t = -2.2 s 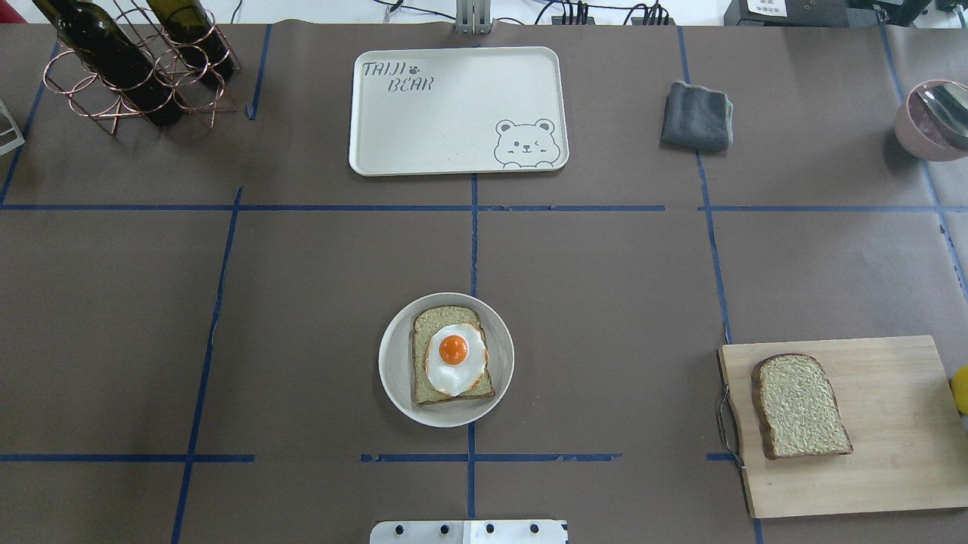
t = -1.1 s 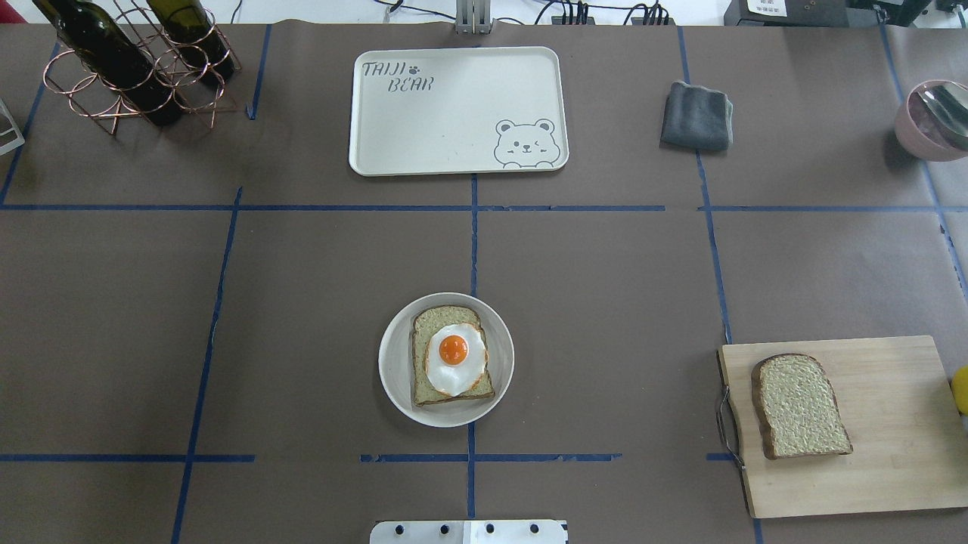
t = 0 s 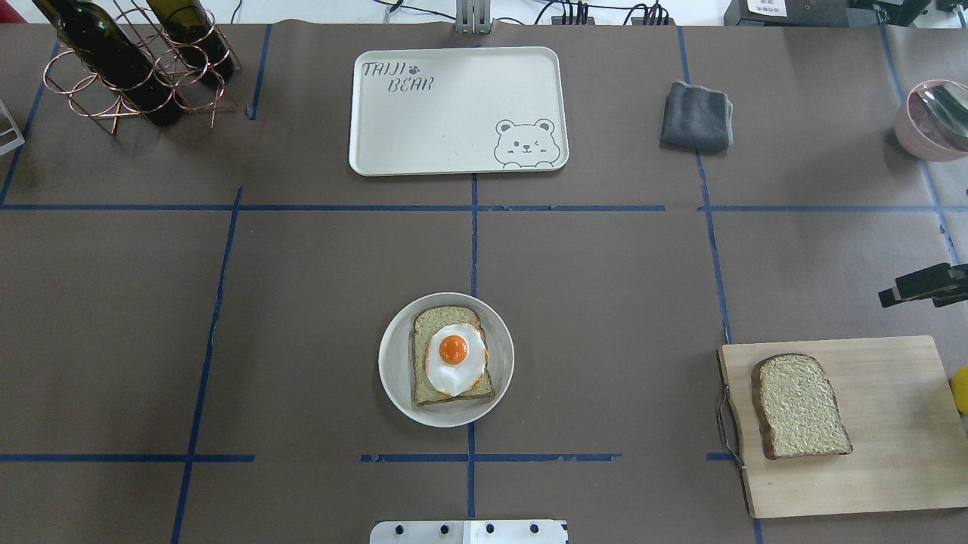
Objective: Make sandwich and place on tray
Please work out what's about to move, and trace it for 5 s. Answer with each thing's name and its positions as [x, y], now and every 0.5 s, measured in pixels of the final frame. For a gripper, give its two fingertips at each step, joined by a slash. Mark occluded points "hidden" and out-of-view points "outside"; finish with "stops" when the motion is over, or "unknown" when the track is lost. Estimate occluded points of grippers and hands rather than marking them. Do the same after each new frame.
plain bread slice: [800, 406] [800, 406] [800, 406] [800, 406] [801, 407] [803, 408] [796, 407] [764, 393] [660, 364] [540, 347] [468, 348]
robot's right gripper: [887, 300]/[936, 300] [834, 350]/[883, 353] [826, 385]/[870, 384] [814, 401]/[854, 400] [823, 405]/[838, 405] [826, 405]/[833, 405] [823, 403]/[827, 403] [801, 395]/[804, 395] [688, 354]/[691, 354] [562, 345]/[564, 346] [493, 341]/[496, 342]

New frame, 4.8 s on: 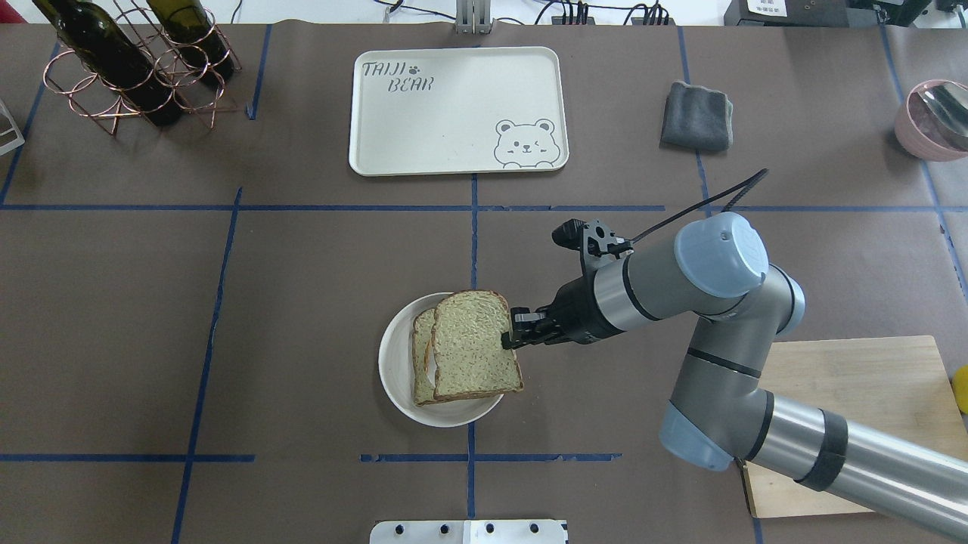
plain bread slice: [475, 346] [457, 350] [452, 355] [454, 355] [454, 355] [454, 355] [454, 355] [454, 355] [468, 347] [477, 280] [475, 209]
round white plate: [446, 360] [446, 360] [446, 360] [446, 360] [446, 360] [446, 360] [446, 360] [446, 360] [459, 351] [470, 287] [468, 219]
bread slice with egg topping: [451, 357] [451, 357] [451, 357] [451, 357] [451, 357] [451, 357] [451, 357] [451, 357] [465, 348] [475, 284] [472, 216]
robot's left gripper: outside outside outside outside [135, 241]/[181, 230] [302, 319]/[349, 305] [362, 362]/[403, 352] [370, 369]/[402, 361] [394, 363]/[396, 363] [408, 319]/[410, 317] [418, 230]/[420, 229]
robot's right gripper: [507, 342]/[510, 342] [486, 344]/[489, 344] [483, 355]/[487, 355] [471, 339]/[502, 342] [555, 273]/[602, 285] [717, 223]/[760, 240] [780, 233]/[823, 244] [789, 232]/[832, 245] [797, 233]/[839, 246] [802, 234]/[844, 248] [806, 237]/[847, 250]

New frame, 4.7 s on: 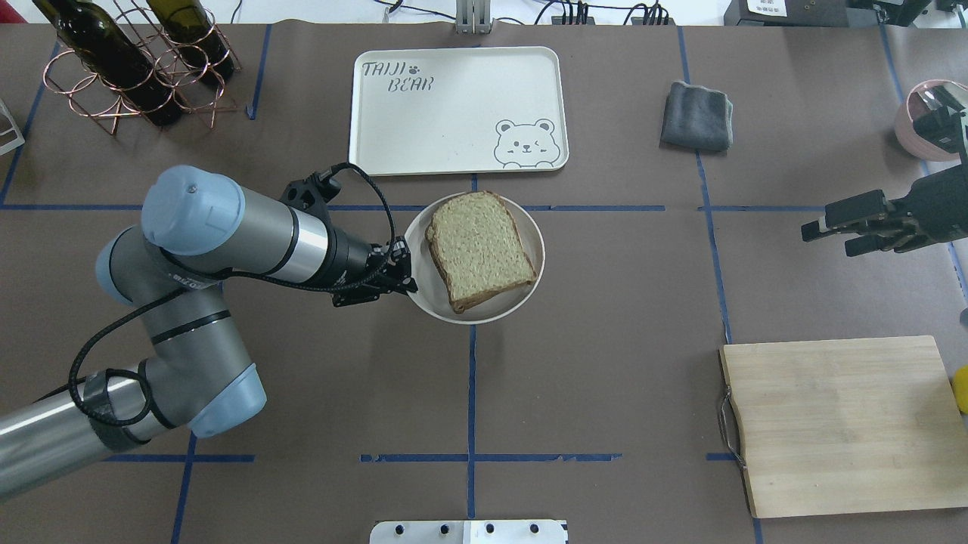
plain bread slice: [479, 251] [472, 188] [465, 125] [463, 95] stops
round white plate: [473, 258] [466, 199] [458, 139] [454, 110] stops
bread slice with egg topping: [478, 255] [469, 196] [460, 136] [456, 107] stops
robot's left gripper: [412, 286]/[414, 285] [422, 208]/[424, 206] [420, 159]/[421, 157] [422, 146]/[423, 144] [424, 147]/[425, 144] [414, 152]/[424, 138] [341, 178]/[356, 165] [147, 203]/[166, 201] outside outside outside
robot's right gripper: [804, 235]/[845, 249] [807, 236]/[848, 250] [810, 233]/[851, 247] [810, 231]/[851, 245] [811, 231]/[852, 246] [812, 230]/[853, 245] [850, 217]/[892, 235] [904, 223]/[951, 232] outside outside outside

